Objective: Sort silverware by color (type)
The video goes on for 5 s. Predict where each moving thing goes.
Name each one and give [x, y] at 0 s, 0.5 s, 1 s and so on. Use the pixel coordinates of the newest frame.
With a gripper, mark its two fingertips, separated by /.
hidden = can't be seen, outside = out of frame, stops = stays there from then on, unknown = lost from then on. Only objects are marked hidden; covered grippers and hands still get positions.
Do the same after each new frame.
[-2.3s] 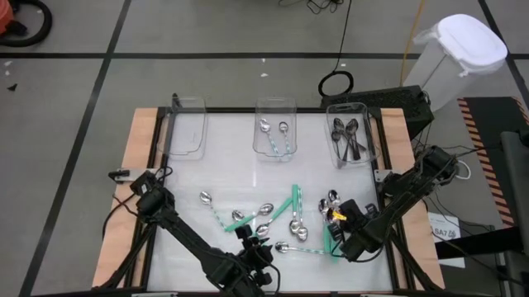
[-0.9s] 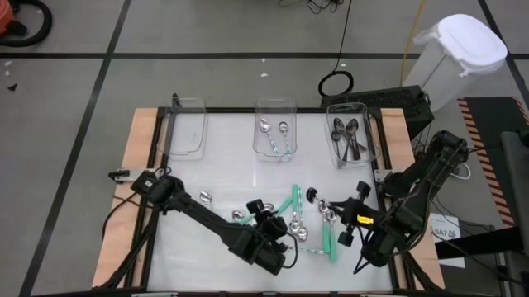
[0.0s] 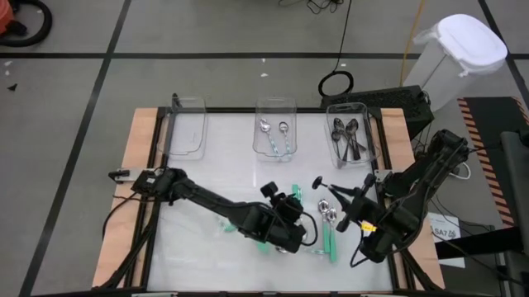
spoon with teal-and-white striped handle: [332, 188] [327, 174] [313, 156] [288, 134] [286, 114] [286, 102] [282, 113] [272, 134] stops
robot's left gripper: [296, 193]/[300, 199] [293, 193]/[297, 199] [285, 195]/[288, 201] [272, 200]/[276, 206] [270, 203]/[274, 209] [272, 202]/[276, 208] [272, 200]/[276, 206] [273, 198]/[277, 204] [272, 198]/[276, 204] [266, 199]/[270, 204] [254, 201]/[259, 206]
robot's right gripper: [330, 187]/[331, 185] [328, 173]/[329, 171] [311, 161]/[312, 160] [290, 134]/[291, 133] [290, 110]/[291, 110] [285, 105]/[286, 105] [282, 112]/[284, 111] [282, 113]/[285, 112] [296, 128]/[298, 125] [323, 181]/[324, 178] [317, 210]/[317, 207]

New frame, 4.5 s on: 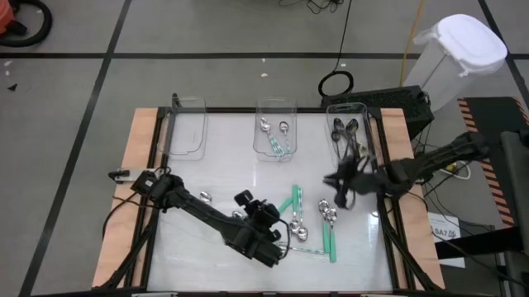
spoon with teal-and-white striped handle: [213, 210] [213, 210] [213, 210] [213, 210] [213, 210] [213, 210] [213, 210] [213, 210] [218, 206] [236, 188] [257, 161]
robot's left gripper: [266, 199]/[270, 204] [254, 201]/[259, 206] [253, 202]/[256, 208] [197, 186]/[203, 187] [203, 211]/[209, 210] [210, 213]/[216, 211] [210, 211]/[216, 209] [211, 214]/[216, 212] [213, 212]/[214, 211] [242, 196]/[242, 196] [258, 165]/[259, 165]
robot's right gripper: [323, 181]/[324, 178] [317, 210]/[317, 207] [317, 213]/[317, 210] [322, 222]/[321, 219] stops

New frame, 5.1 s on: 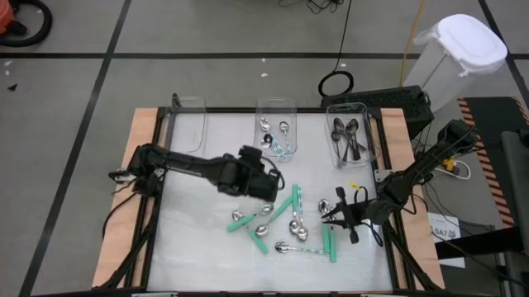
spoon with teal-and-white striped handle: [261, 155] [274, 143] [276, 125] [278, 118] [278, 123] [278, 126] [278, 129] [279, 134] [279, 138] stops
robot's left gripper: [259, 161]/[260, 161] [272, 147]/[272, 147] [274, 125]/[274, 125] [276, 119]/[277, 120] [277, 125]/[277, 125] [275, 126]/[277, 127] [275, 130]/[276, 130] [271, 133]/[275, 134] [272, 137]/[276, 138] [270, 181]/[273, 185] [265, 212]/[268, 216]
robot's right gripper: [322, 222]/[321, 218] [320, 215]/[320, 212] [320, 213]/[319, 209] [320, 213]/[319, 209] [320, 213]/[319, 209] [320, 213]/[319, 209] [320, 213]/[319, 209] [320, 213]/[319, 209] [319, 214]/[318, 210] [315, 223]/[315, 218] [309, 256]/[308, 250]

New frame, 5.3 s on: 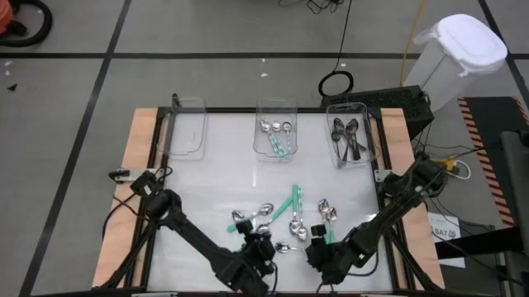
spoon with teal-and-white striped handle: [299, 249] [299, 249] [299, 249] [303, 250] [311, 233] [313, 208] [295, 176] [281, 144] [285, 118] [283, 112] [282, 112]
robot's left gripper: [269, 231]/[271, 234] [273, 266]/[273, 266] [277, 263]/[278, 263] [272, 243]/[272, 244] [284, 231]/[284, 232] [281, 212]/[281, 213] [271, 203]/[271, 203] [266, 197]/[267, 197] stops
robot's right gripper: [308, 261]/[306, 251] [306, 256]/[306, 245] [309, 254]/[309, 248] [312, 252]/[312, 251] [323, 233]/[323, 232] [321, 209]/[322, 208] [300, 181]/[301, 180] [285, 146]/[286, 145] [286, 121]/[287, 121] [286, 117]/[287, 116] [281, 117]/[282, 117]

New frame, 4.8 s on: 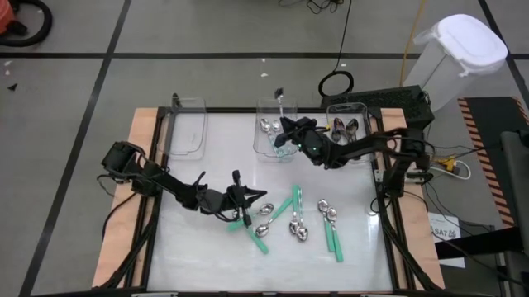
spoon with teal-and-white striped handle: [281, 111] [283, 112] [285, 116] [284, 133] stops
robot's left gripper: [267, 193]/[267, 193] [267, 193]/[267, 193] [267, 193]/[267, 193] [267, 193]/[267, 193] [264, 200]/[264, 200] [260, 211]/[260, 211] [259, 210]/[259, 210] [259, 210]/[259, 210] [260, 207]/[260, 208] [261, 198]/[262, 199] [262, 193]/[262, 194]
robot's right gripper: [282, 117]/[283, 117] [284, 117]/[285, 116] [285, 121]/[287, 120] [285, 122]/[288, 121] [285, 148]/[288, 144] [299, 211]/[301, 205] [302, 218]/[303, 213] [298, 225]/[297, 219] [304, 223]/[297, 216] [305, 216]/[297, 211] [304, 216]/[297, 212]

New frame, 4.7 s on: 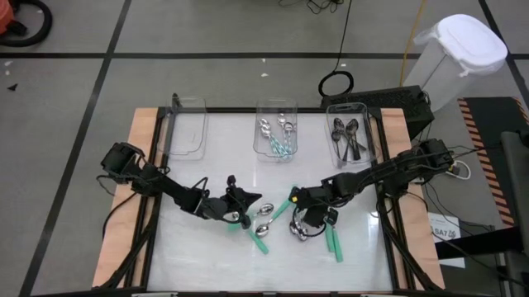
spoon with teal-and-white striped handle: [301, 216] [301, 216] [301, 216] [301, 218] [300, 226] [286, 198] [277, 168] [280, 134] [282, 120] stops
robot's right gripper: [305, 216]/[297, 212] [305, 216]/[298, 212] [305, 214]/[304, 214] [305, 218]/[304, 218] [299, 229]/[298, 228] [282, 197]/[282, 196] [272, 165]/[272, 164] [277, 129]/[277, 128] [280, 118]/[281, 118] [279, 115]/[280, 114] [279, 119]/[281, 118]

